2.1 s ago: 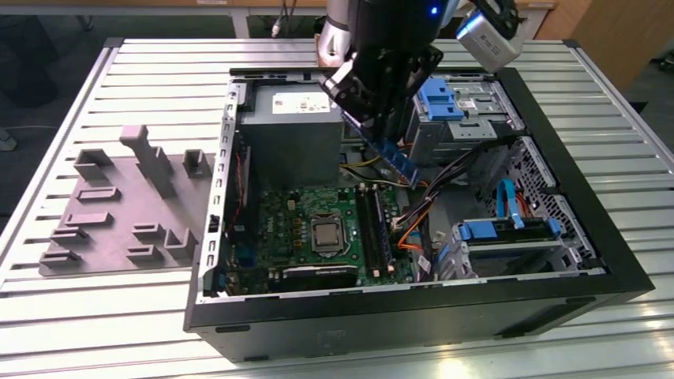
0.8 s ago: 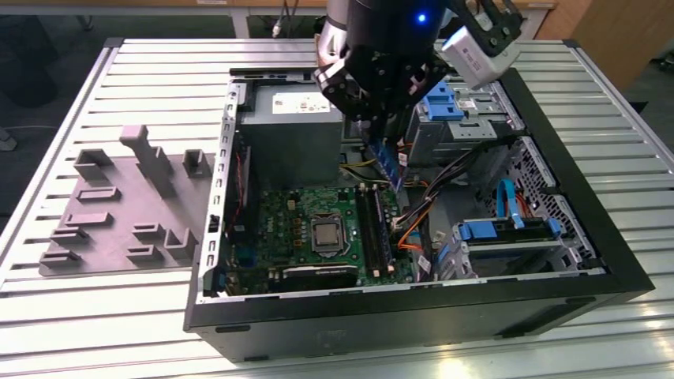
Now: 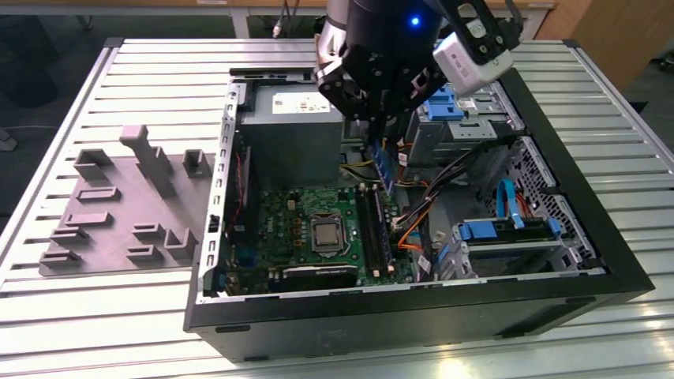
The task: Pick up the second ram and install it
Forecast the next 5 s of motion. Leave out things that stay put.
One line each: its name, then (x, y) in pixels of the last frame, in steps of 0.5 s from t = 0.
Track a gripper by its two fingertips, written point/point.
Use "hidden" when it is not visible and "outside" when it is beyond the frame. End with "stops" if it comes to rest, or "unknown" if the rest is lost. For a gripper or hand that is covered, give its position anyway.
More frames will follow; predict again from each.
blue RAM stick: (378, 155) (377, 155) (377, 156) (377, 156) (377, 160) (376, 166) (375, 171) (375, 177) (375, 180) stops
gripper: (373, 143)/(370, 143) (373, 143)/(370, 144) (373, 143)/(370, 144) (373, 143)/(370, 144) (373, 145)/(369, 145) (372, 150)/(369, 150) (373, 155)/(369, 155) (372, 159)/(369, 159) stops

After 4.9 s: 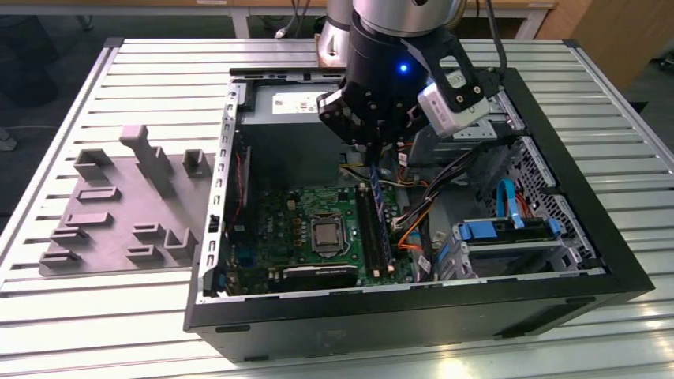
blue RAM stick: (375, 182) (374, 185) (373, 187) (372, 191) (372, 194) (371, 197) (371, 200) (370, 202) (370, 203) stops
gripper: (371, 164)/(368, 164) (371, 165)/(368, 165) (370, 169)/(367, 169) (370, 173)/(367, 173) (369, 176)/(366, 176) (368, 180)/(365, 180) (368, 183)/(365, 183) (367, 184)/(365, 185) (367, 186)/(364, 186) stops

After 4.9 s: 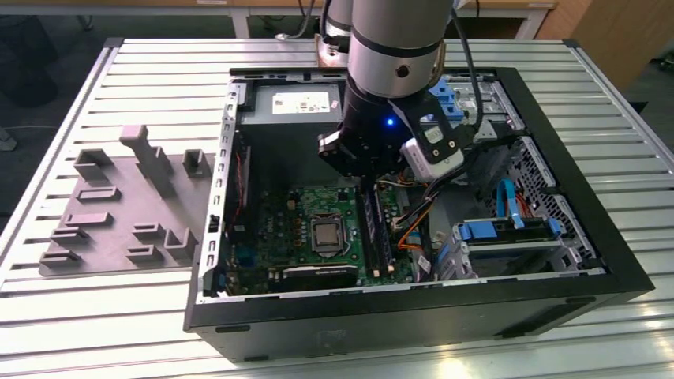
blue RAM stick: (369, 207) (369, 211) (368, 213) (368, 215) (368, 216) (369, 218) (369, 220) stops
gripper: (366, 191)/(363, 191) (366, 194)/(363, 194) (365, 198)/(362, 198) (365, 198)/(362, 198) (365, 202)/(363, 202) (365, 206)/(363, 206) (369, 207)/(366, 207) (369, 211)/(366, 211) stops

